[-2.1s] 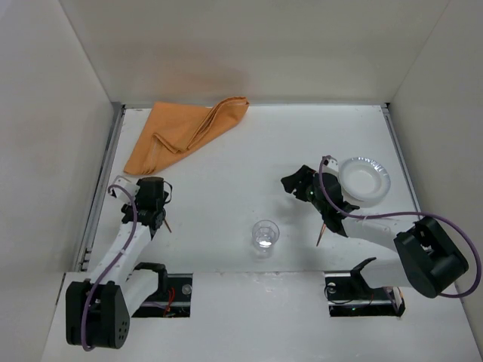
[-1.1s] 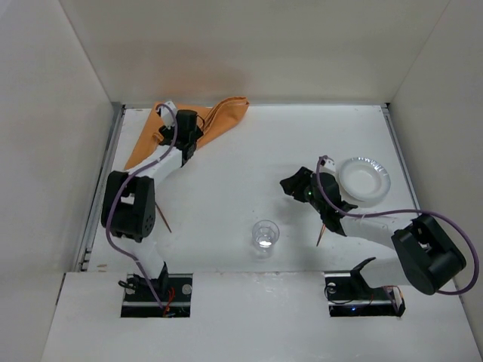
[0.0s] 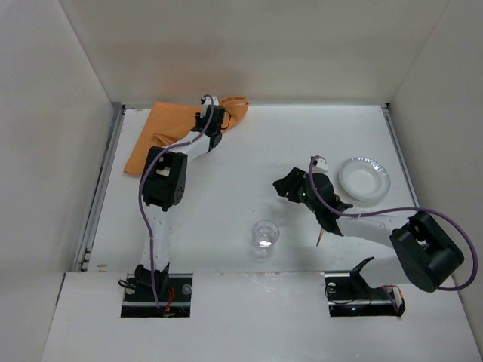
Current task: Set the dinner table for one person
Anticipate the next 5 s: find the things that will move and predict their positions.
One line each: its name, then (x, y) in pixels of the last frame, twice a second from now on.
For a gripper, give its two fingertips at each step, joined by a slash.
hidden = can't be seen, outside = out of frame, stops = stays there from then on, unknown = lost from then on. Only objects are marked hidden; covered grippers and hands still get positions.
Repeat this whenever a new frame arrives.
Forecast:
orange cloth placemat: (180, 132) (193, 135) (217, 141) (223, 146) (223, 145) (227, 144) (228, 143) (234, 145) (245, 152) (251, 159) (251, 159)
robot's left gripper: (199, 134)/(204, 134) (226, 135)/(229, 135) (273, 145)/(276, 145) (242, 156)/(257, 154) (219, 183)/(233, 175) (237, 178)/(241, 175) (237, 184)/(243, 180) (215, 174)/(225, 168) (202, 173)/(211, 167) (197, 188)/(206, 182) (208, 181)/(218, 177)
robot's right gripper: (274, 183)/(284, 185) (279, 177)/(288, 180) (290, 173)/(300, 177) (291, 175)/(303, 180) (289, 177)/(302, 182) (284, 180)/(298, 188) (279, 171)/(287, 178) (282, 169)/(282, 170) (301, 182)/(301, 183) (307, 184)/(317, 191) (274, 170)/(275, 170)

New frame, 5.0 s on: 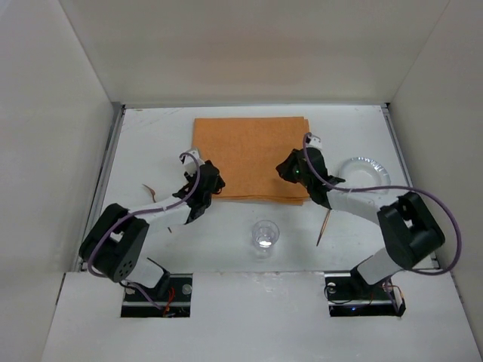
white plate: (365, 179) (365, 179) (365, 179) (365, 179) (365, 179) (365, 179) (364, 179) (358, 176) (304, 146) (246, 148) (249, 152)
robot's left gripper: (208, 180)/(218, 175) (198, 188)/(208, 183) (203, 184)/(213, 179) (206, 183)/(216, 178) (217, 181)/(229, 178) (217, 182)/(229, 178) (218, 182)/(229, 178) (217, 182)/(229, 179) (213, 181)/(225, 176) (208, 182)/(219, 177) (207, 182)/(218, 176)
robot's right gripper: (278, 167)/(279, 167) (273, 184)/(274, 185) (278, 163)/(282, 166) (289, 157)/(298, 163) (343, 168)/(351, 180) (375, 194)/(379, 210) (370, 191)/(371, 200) (369, 190)/(370, 192) (310, 151)/(311, 152) (260, 153)/(262, 155) (262, 158)/(272, 166)

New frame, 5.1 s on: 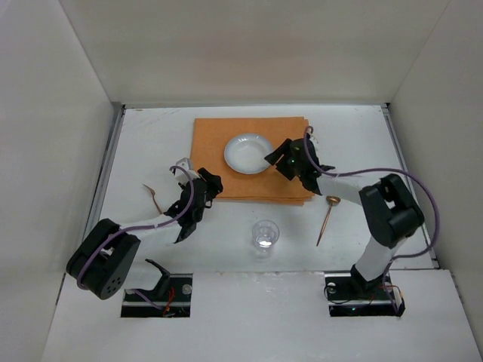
clear drinking glass: (265, 235) (265, 235) (265, 235) (265, 235) (265, 229) (270, 194) (284, 136) (289, 127) stops
robot's right gripper: (267, 158)/(277, 167) (317, 183)/(318, 184) (289, 203)/(295, 203) (272, 224)/(278, 221) (272, 228)/(273, 227) (281, 188)/(282, 188) (296, 125)/(296, 125) (301, 126)/(302, 126) (298, 126)/(306, 127) (301, 112)/(311, 114) (326, 190)/(331, 193)

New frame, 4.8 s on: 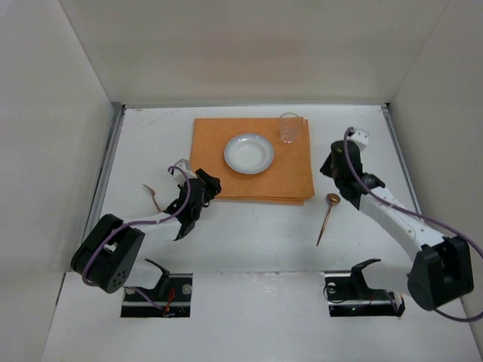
copper spoon: (328, 216) (328, 216) (326, 213) (316, 184) (288, 166) (289, 173) stops
robot's left gripper: (207, 185)/(217, 179) (207, 186)/(217, 180) (208, 186)/(218, 180) (208, 186)/(218, 180) (207, 186)/(217, 180) (207, 186)/(217, 180) (205, 184)/(213, 180) (173, 192)/(183, 185) (157, 211)/(164, 206) (155, 212)/(160, 208) (157, 209)/(160, 207)
robot's right gripper: (326, 162)/(326, 162) (326, 208)/(332, 212) (327, 214)/(328, 214) (317, 182)/(317, 182) (288, 167)/(288, 167) (286, 167)/(294, 168) (297, 162)/(298, 162) (287, 178)/(289, 178) (282, 176)/(286, 176) stops

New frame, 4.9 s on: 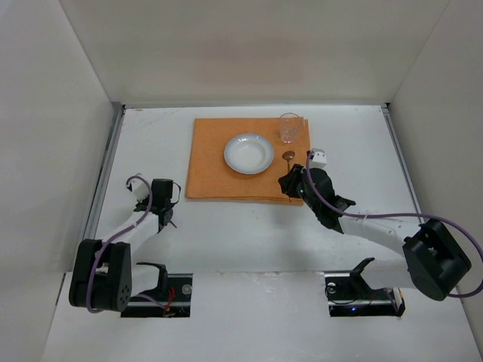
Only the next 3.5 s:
copper fork: (158, 206) (187, 159) (208, 160) (212, 164) stops
robot's left gripper: (157, 210)/(159, 207) (186, 163)/(189, 162) (212, 163)/(215, 163) (210, 168)/(213, 168) (207, 170)/(210, 170) (198, 164)/(208, 162) (174, 157)/(177, 154) (151, 195)/(161, 184)
robot's right gripper: (280, 179)/(284, 179) (280, 179)/(284, 179) (283, 178)/(288, 179) (284, 178)/(289, 179) (284, 178)/(289, 179) (281, 177)/(292, 179) (307, 173)/(307, 173) (309, 172)/(319, 179)

